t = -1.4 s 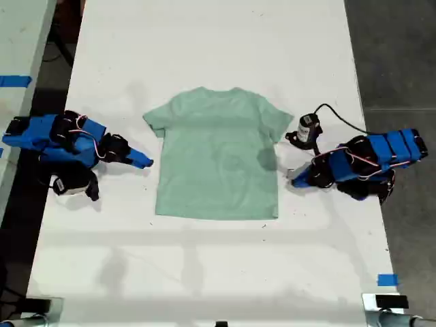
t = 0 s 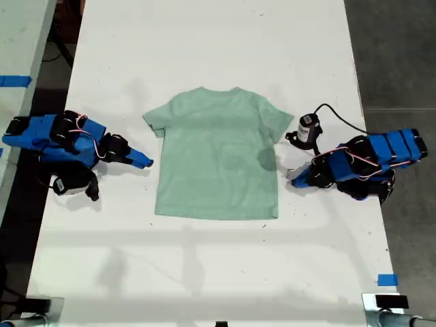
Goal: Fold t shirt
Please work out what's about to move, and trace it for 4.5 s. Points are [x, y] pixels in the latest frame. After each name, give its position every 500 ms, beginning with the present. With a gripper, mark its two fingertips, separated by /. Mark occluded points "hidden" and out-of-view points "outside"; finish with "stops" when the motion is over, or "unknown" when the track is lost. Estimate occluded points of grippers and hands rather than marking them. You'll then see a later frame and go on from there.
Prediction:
robot's right gripper: [296, 184]/[296, 184] [296, 184]/[296, 184] [296, 184]/[296, 184] [296, 183]/[296, 183] [288, 164]/[288, 164] [303, 127]/[291, 123] [294, 124]/[284, 120] [272, 105]/[271, 105] [224, 132]/[211, 132] [283, 120]/[266, 115]

